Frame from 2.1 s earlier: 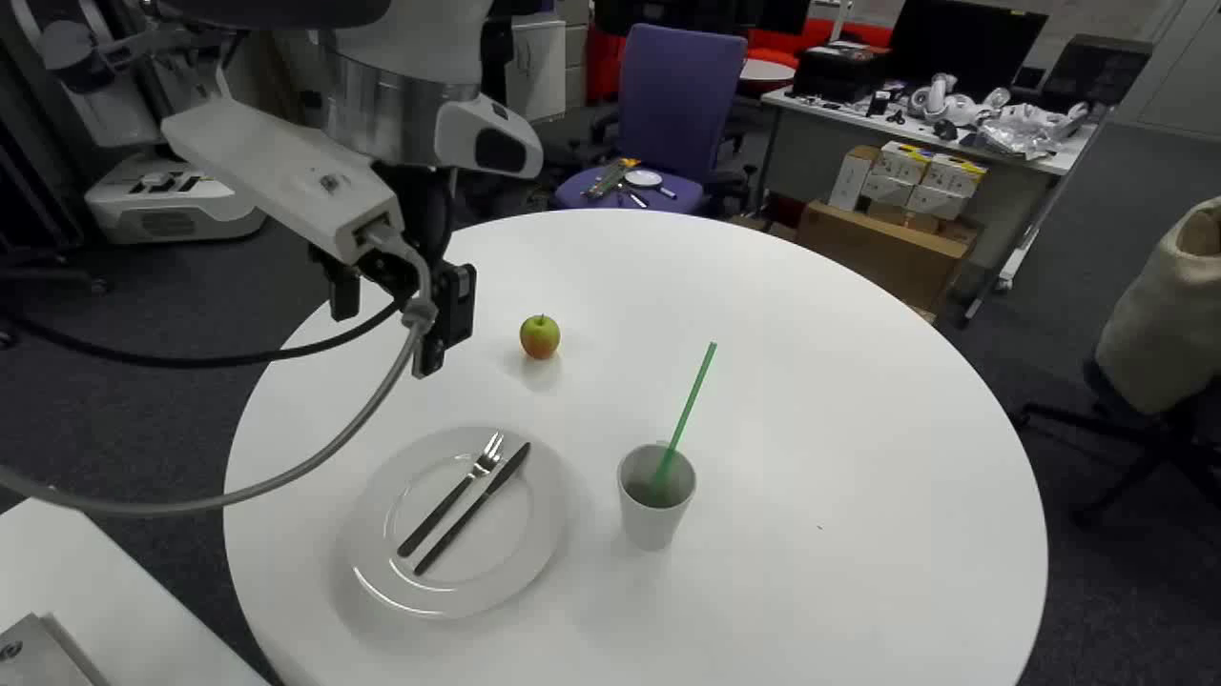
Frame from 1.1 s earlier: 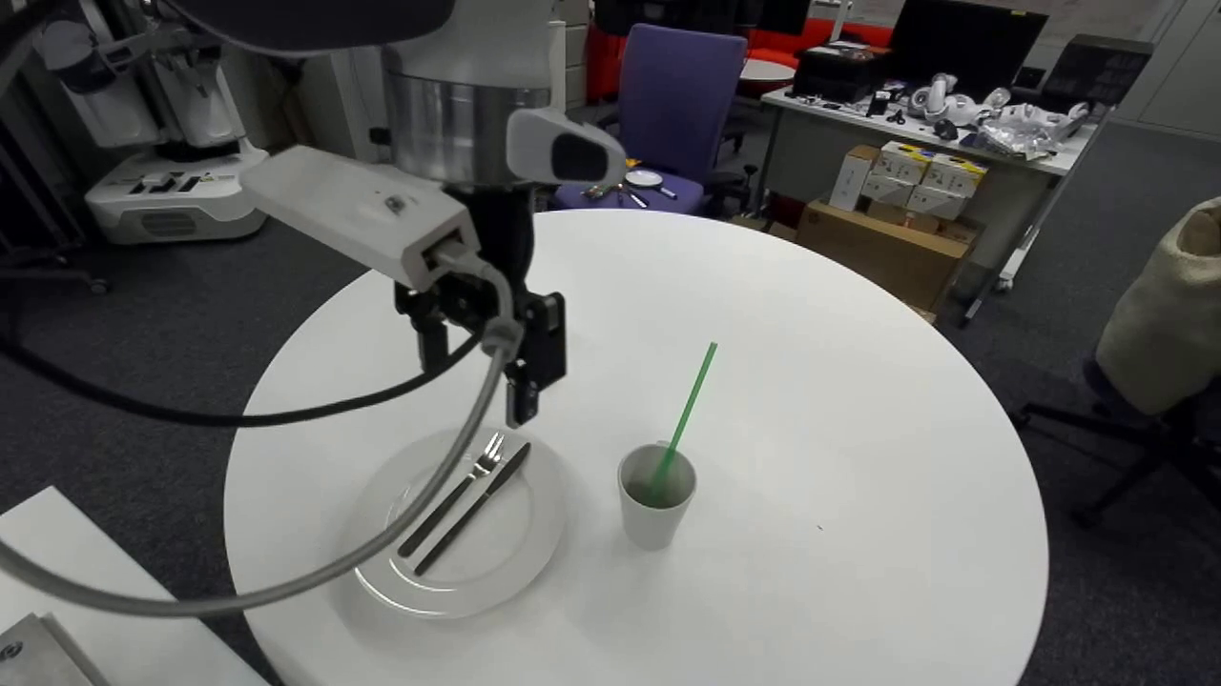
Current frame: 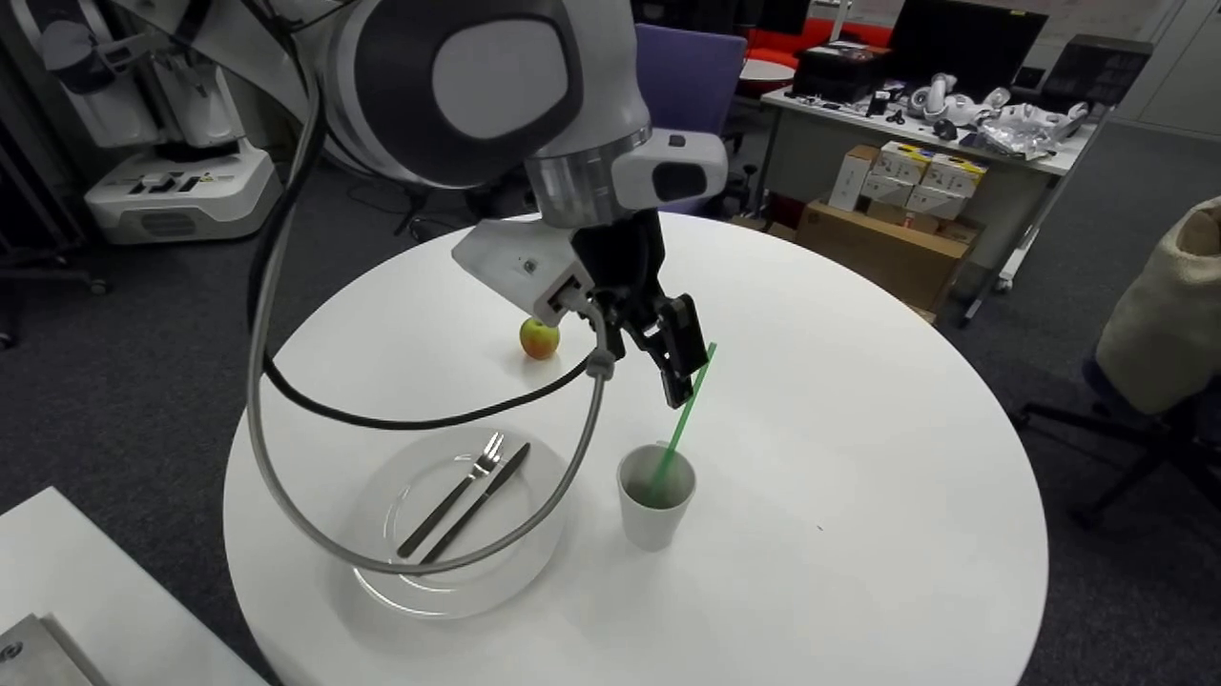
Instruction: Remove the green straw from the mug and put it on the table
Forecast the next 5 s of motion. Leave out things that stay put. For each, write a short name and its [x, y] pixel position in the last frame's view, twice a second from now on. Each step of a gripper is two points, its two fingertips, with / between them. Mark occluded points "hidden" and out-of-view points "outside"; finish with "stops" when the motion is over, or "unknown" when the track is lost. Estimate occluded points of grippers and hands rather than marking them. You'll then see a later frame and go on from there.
gripper: [682, 401]/[620, 363] [718, 387]/[659, 353] [770, 401]/[719, 367] [754, 387]/[712, 355] [757, 373]/[715, 341] [729, 350]/[684, 318] [686, 374]/[631, 346] [741, 395]/[670, 373] [728, 385]/[658, 365] stops

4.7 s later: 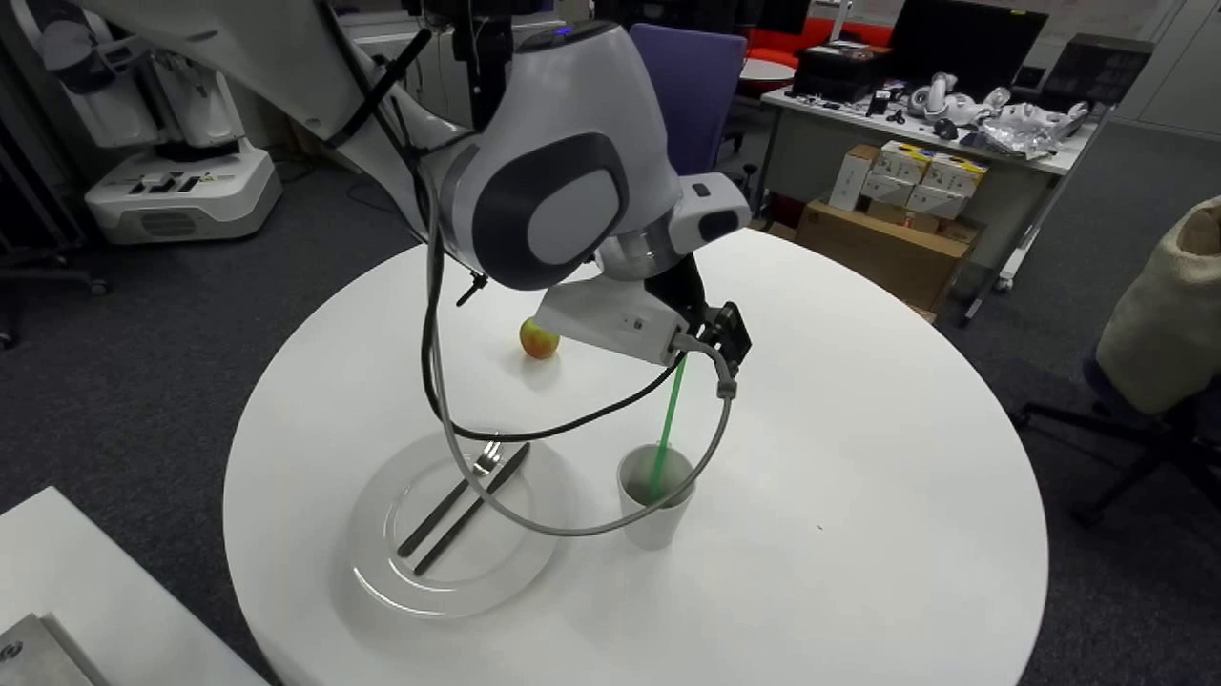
green straw: [668, 425] [668, 425] [668, 425] [679, 426] [685, 427] [696, 421] [716, 407] [727, 383] [688, 354] [647, 338] [601, 344]
gripper: [727, 378]/[659, 359] [734, 383]/[667, 366] [734, 383]/[675, 368] [720, 382]/[700, 376] [728, 379]/[702, 372] [721, 379]/[720, 378] [756, 360]/[755, 360] [786, 321]/[785, 320] [718, 285]/[717, 285] [714, 273]/[713, 272] [653, 311]/[653, 311]

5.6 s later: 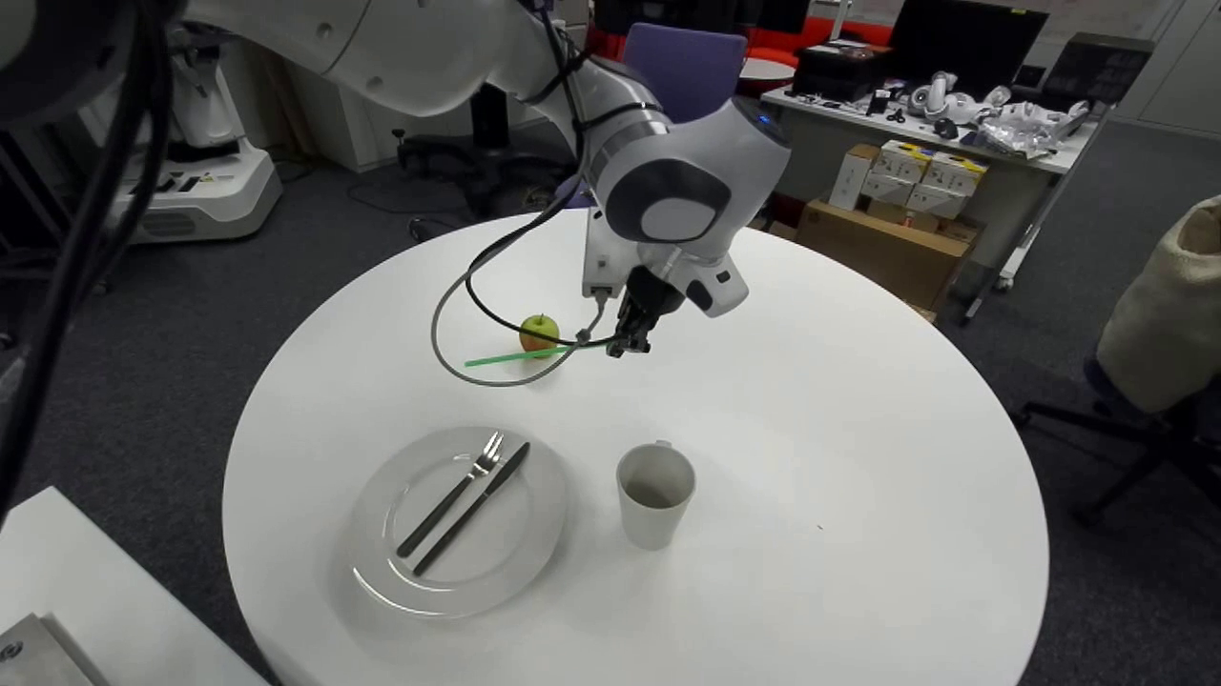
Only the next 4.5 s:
green straw: [546, 353] [554, 356] [555, 369] [555, 382] [555, 395] stops
gripper: [613, 358]/[613, 357] [620, 363]/[621, 362] [615, 385]/[615, 384] [610, 398]/[611, 398] [606, 409]/[612, 400] [605, 414]/[615, 397] [642, 411]/[641, 378] [692, 347]/[661, 312] [696, 325]/[641, 296] [684, 328]/[623, 300]

